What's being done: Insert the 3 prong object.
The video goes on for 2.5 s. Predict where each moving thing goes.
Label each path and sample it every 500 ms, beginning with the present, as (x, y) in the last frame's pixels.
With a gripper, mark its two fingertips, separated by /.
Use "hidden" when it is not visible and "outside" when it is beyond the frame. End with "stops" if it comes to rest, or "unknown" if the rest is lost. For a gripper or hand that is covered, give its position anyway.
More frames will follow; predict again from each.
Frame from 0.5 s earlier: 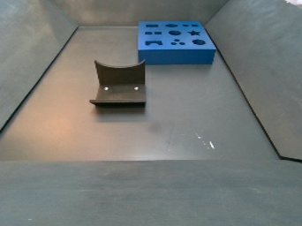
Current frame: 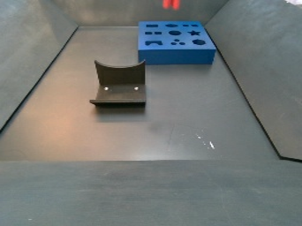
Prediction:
red three-prong peg: (172, 1) (180, 10) (180, 19) (183, 23) (180, 28) (177, 36)
robot gripper: outside (170, 6)/(189, 4) (170, 17)/(188, 14) (173, 22)/(190, 19) (169, 27)/(186, 24) (167, 36)/(183, 33)

